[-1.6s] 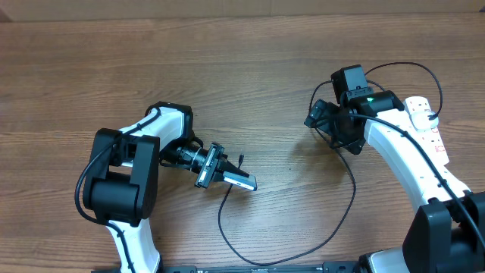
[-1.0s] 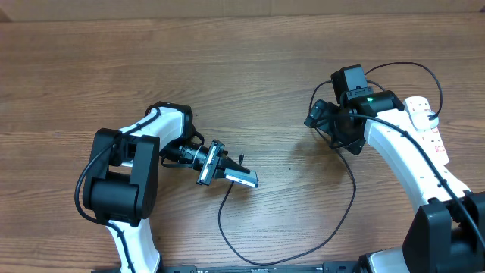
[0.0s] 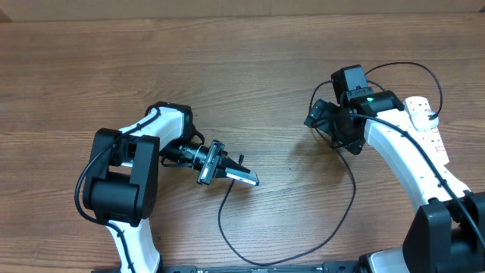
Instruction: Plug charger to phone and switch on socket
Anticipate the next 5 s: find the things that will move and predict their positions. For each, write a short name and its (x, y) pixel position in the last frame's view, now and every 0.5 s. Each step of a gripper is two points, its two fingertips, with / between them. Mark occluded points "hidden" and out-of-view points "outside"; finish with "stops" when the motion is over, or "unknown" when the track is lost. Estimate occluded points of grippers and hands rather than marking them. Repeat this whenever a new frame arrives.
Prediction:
blue Galaxy smartphone: (242, 177) (243, 170) (245, 163) (246, 158) (246, 157) (245, 154) (210, 135) (176, 117) stops
robot's left gripper: (248, 176)/(248, 175) (249, 171)/(249, 171) (252, 158)/(252, 158) (253, 155)/(253, 155) (252, 160)/(252, 160) (252, 159)/(252, 159) (214, 119)/(214, 119) (180, 111)/(180, 110) stops
robot's right gripper: (311, 123)/(343, 141) (311, 122)/(342, 140) (305, 104)/(334, 124) (303, 111)/(332, 131) (304, 121)/(334, 141) (303, 122)/(331, 141) (271, 140)/(292, 149) (239, 160)/(255, 165) (268, 169)/(268, 169) (311, 147)/(311, 148) (303, 152)/(322, 159)

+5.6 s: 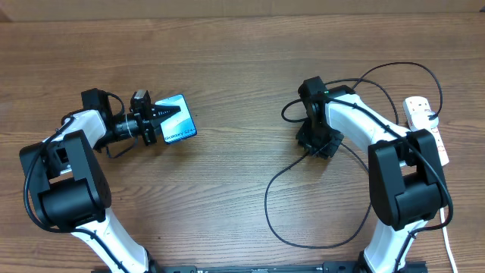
blue Galaxy smartphone: (176, 119) (176, 119) (176, 119) (177, 120) (177, 121) (189, 120) (211, 116) (220, 110) (221, 109) (222, 109) (223, 105)
black charger cable plug: hidden hidden hidden hidden hidden (271, 151) (260, 156) (242, 157) (236, 150) (232, 147) (230, 143)
robot's left gripper: (180, 112)/(180, 112) (180, 112)/(180, 112) (180, 113)/(180, 113) (181, 113)/(181, 113) (181, 115)/(181, 115) (193, 114)/(193, 114) (216, 100)/(216, 100) (227, 101)/(227, 100) (229, 102)/(229, 101) (228, 103)/(228, 103) (228, 96)/(228, 96)
robot's right gripper: (309, 149)/(320, 155) (312, 149)/(320, 154) (319, 149)/(322, 151) (321, 150)/(321, 150) (302, 144)/(302, 144) (271, 161)/(271, 161) (264, 162)/(264, 162) (243, 169)/(243, 169) (236, 156)/(236, 156) (234, 155)/(234, 155) (231, 148)/(231, 148)

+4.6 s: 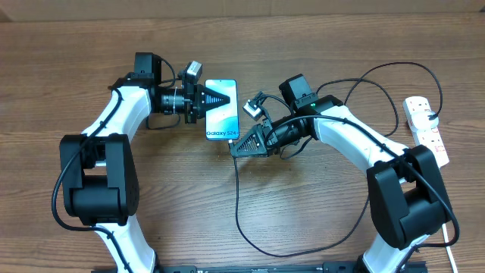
blue Galaxy smartphone: (222, 109) (223, 104) (222, 98) (221, 96) (222, 91) (224, 85) (226, 79) (226, 73) (226, 71) stops
black charger cable plug: (232, 147) (229, 141) (228, 137) (233, 135) (233, 133) (232, 130) (231, 127) (230, 121) (229, 119) stops
robot's left gripper: (228, 102)/(228, 101) (228, 96)/(228, 96) (227, 91)/(227, 91) (227, 92)/(227, 92) (232, 87)/(232, 87) (232, 78)/(232, 78) (232, 69)/(232, 68) (232, 63)/(232, 63) (232, 61)/(232, 61) stops
robot's right gripper: (233, 154)/(233, 154) (230, 147)/(230, 147) (229, 143)/(229, 143) (233, 142)/(233, 142) (218, 160)/(218, 160) (219, 141)/(219, 141) (233, 134)/(233, 134) (230, 127)/(230, 127) (230, 126)/(230, 126) stops

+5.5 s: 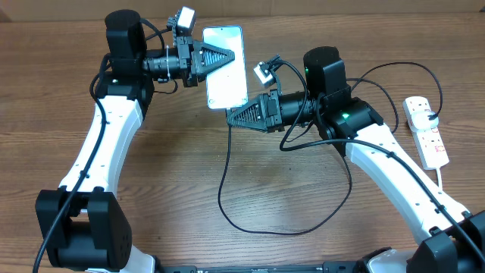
blue Galaxy smartphone: (225, 67) (226, 69) (229, 73) (229, 72) (228, 72) (228, 72) (227, 71) (226, 70) (225, 69) (229, 73) (236, 82)
black charger cable plug: (229, 114) (228, 116) (229, 120) (229, 120) (228, 120) (228, 119) (227, 119) (226, 118) (225, 117) (226, 121) (229, 130)
robot's left gripper: (232, 58)/(232, 58) (229, 56)/(229, 56) (235, 63)/(235, 63) (235, 63)/(235, 63) (235, 62)/(235, 62) (235, 62)/(235, 62) (235, 62)/(235, 62) (235, 62)/(235, 62) (235, 61)/(235, 61) (235, 61)/(235, 61) (249, 79)/(249, 79)
robot's right gripper: (230, 119)/(230, 119) (229, 113)/(230, 113) (234, 127)/(239, 128) (229, 133)/(232, 131) (228, 126)/(229, 125) (229, 127)/(229, 127) (227, 125)/(227, 125) (226, 123)/(226, 123) (224, 121)/(224, 121) (224, 119)/(224, 119) (237, 91)/(246, 93)

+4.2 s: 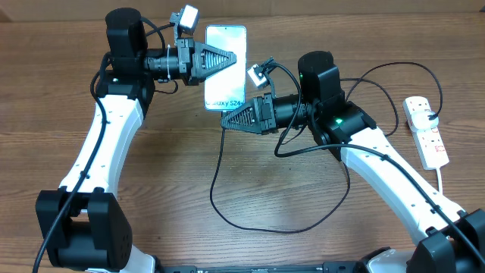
blue Galaxy smartphone: (225, 68) (232, 77) (239, 86) (238, 85) (236, 86) (242, 99) (246, 110) (250, 120) (255, 130) (253, 128) (252, 126)
black charger cable plug: (224, 116) (227, 125) (230, 134) (230, 133) (229, 134) (234, 143) (239, 150) (245, 156) (250, 163) (250, 161) (250, 158)
robot's left gripper: (235, 61)/(235, 61) (244, 73)/(244, 73) (249, 79)/(249, 79) (248, 78)/(248, 78) (249, 80)/(249, 76) (239, 77)/(250, 65) (193, 111)/(220, 96) (155, 117)/(190, 109) stops
robot's right gripper: (224, 121)/(224, 121) (225, 101)/(232, 101) (238, 96)/(245, 99) (233, 103)/(235, 103) (233, 103)/(233, 103) (240, 115)/(240, 115) (273, 129)/(273, 129) (261, 146)/(261, 146) (254, 143)/(254, 143) (252, 140)/(260, 142) (250, 130)/(262, 133)

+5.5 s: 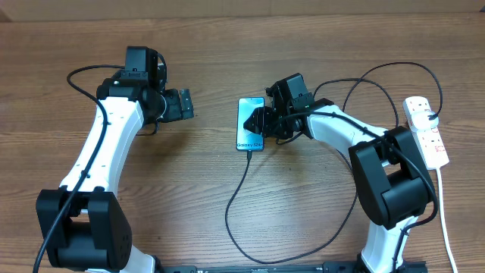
robot's right gripper: (248, 126)/(263, 129) (257, 123)/(279, 128) (325, 116)/(363, 127) (409, 120)/(444, 144) (469, 121)/outside (458, 130)/(483, 160) (448, 128)/(473, 157) (446, 129)/(470, 158) (446, 128)/(470, 156) (445, 127)/(468, 156) (442, 126)/(464, 154)

